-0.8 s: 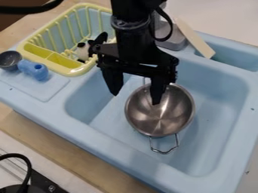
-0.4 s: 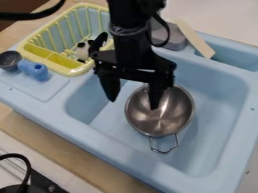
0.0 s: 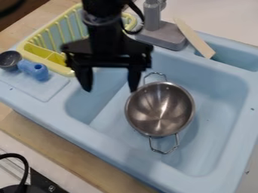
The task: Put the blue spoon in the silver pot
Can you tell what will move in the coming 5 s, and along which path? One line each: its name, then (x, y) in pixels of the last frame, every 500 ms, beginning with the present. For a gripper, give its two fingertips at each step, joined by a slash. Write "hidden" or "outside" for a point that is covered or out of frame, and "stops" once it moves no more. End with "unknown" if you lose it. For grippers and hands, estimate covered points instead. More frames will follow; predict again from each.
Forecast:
blue spoon with gray scoop: (24, 66) (24, 66) (24, 66) (24, 66) (25, 64) (45, 62) (78, 66) (132, 77) (166, 89) (164, 97) (161, 106)
black robot gripper: (88, 91)/(133, 92) (52, 77)/(93, 65) (30, 72)/(66, 52) (27, 80)/(59, 60) (32, 81)/(56, 64) (48, 81)/(67, 70) (78, 86)/(95, 78) (126, 96)/(146, 91) (157, 106)/(179, 104) (155, 115)/(177, 112) (150, 122)/(178, 118)

